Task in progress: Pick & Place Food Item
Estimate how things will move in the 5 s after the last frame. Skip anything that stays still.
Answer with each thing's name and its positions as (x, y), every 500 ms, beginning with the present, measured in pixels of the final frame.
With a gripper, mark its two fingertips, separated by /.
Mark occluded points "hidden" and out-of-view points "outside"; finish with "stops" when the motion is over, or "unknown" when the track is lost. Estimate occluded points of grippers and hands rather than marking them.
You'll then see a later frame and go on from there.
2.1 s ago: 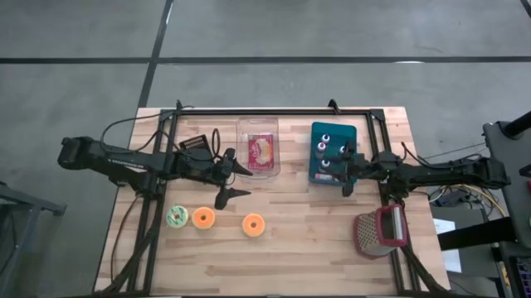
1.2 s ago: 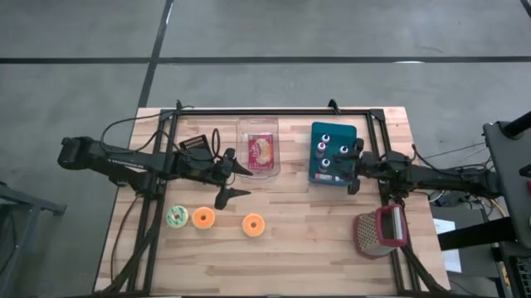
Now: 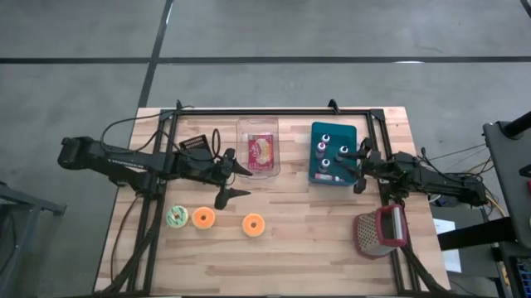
robot's left gripper: (253, 175)/(251, 193) (252, 170)/(252, 188) (253, 170)/(254, 186) (249, 173)/(251, 190) (259, 185)/(261, 203) (253, 194)/(260, 209) (244, 205)/(253, 219) (243, 212)/(252, 224) stops

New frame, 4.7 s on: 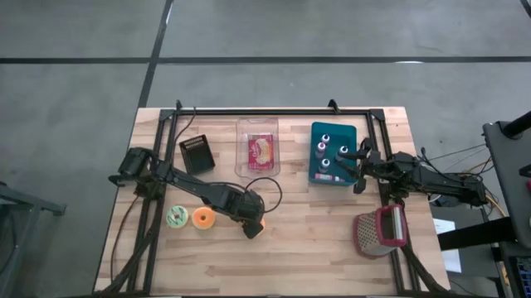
orange toy donut: (253, 225) (253, 224) (256, 221) (259, 218) (249, 189) (223, 170) (198, 161) stops
robot's left gripper: (246, 212)/(253, 221) (247, 214)/(252, 220) (248, 214)/(252, 219) (255, 207)/(258, 213) (251, 184)/(255, 188) (214, 165)/(219, 167) (189, 162)/(195, 161) (184, 154)/(189, 154) (189, 153)/(194, 153) (188, 157)/(193, 156) (190, 158)/(195, 158)

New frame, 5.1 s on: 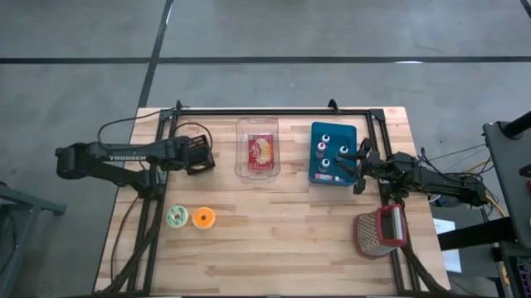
robot's left gripper: (190, 158)/(196, 157) (189, 158)/(198, 157) (195, 160)/(204, 160) (205, 180)/(213, 185) (206, 203)/(213, 209) (196, 209)/(204, 214) (192, 208)/(201, 213) (196, 209)/(206, 215) (196, 209)/(205, 215) (200, 212)/(206, 215) (202, 213)/(206, 215)

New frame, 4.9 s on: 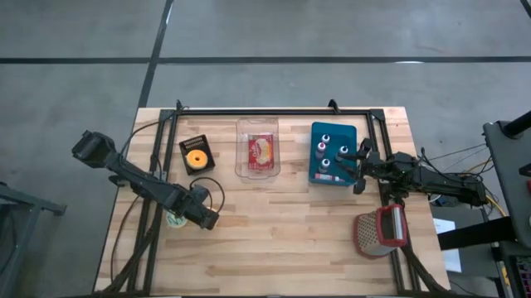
orange toy donut: (206, 216) (213, 197) (199, 168) (195, 154) stops
robot's left gripper: (201, 212)/(205, 215) (207, 195)/(212, 198) (191, 167)/(197, 167) (185, 153)/(190, 153) (185, 153)/(191, 154) (187, 157)/(193, 157) (186, 156)/(195, 158) (185, 155)/(197, 157) (188, 163)/(199, 165) (181, 190)/(193, 193) (174, 213)/(186, 214)

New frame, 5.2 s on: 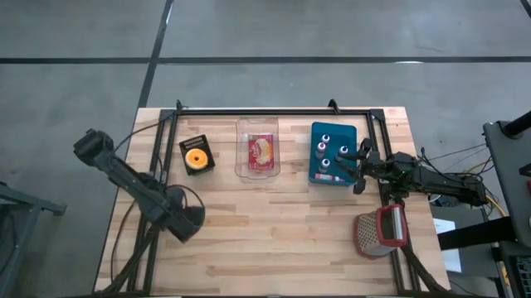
robot's left gripper: (175, 213)/(187, 215) (179, 214)/(190, 216) (180, 216)/(192, 217) (181, 216)/(191, 218) (183, 217)/(190, 217) (185, 216)/(191, 216) (192, 200)/(198, 200) (195, 180)/(200, 180) (193, 147)/(199, 147) (192, 131)/(198, 132) (197, 147)/(203, 148)

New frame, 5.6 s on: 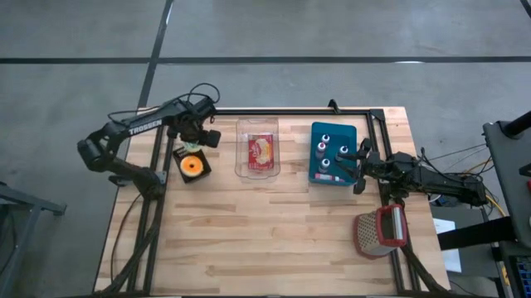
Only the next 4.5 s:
green toy donut: (192, 144) (188, 151) (187, 152) (187, 152) (187, 152) (187, 152) (187, 152) (187, 154) (187, 154) hidden
robot's left gripper: (197, 142)/(203, 144) (192, 151)/(198, 153) (191, 153)/(196, 154) (190, 153)/(196, 154) (189, 152)/(198, 154) (189, 151)/(199, 153) (192, 138)/(202, 141) (224, 124)/(232, 130) (265, 138)/(268, 150) (255, 150)/(257, 163)

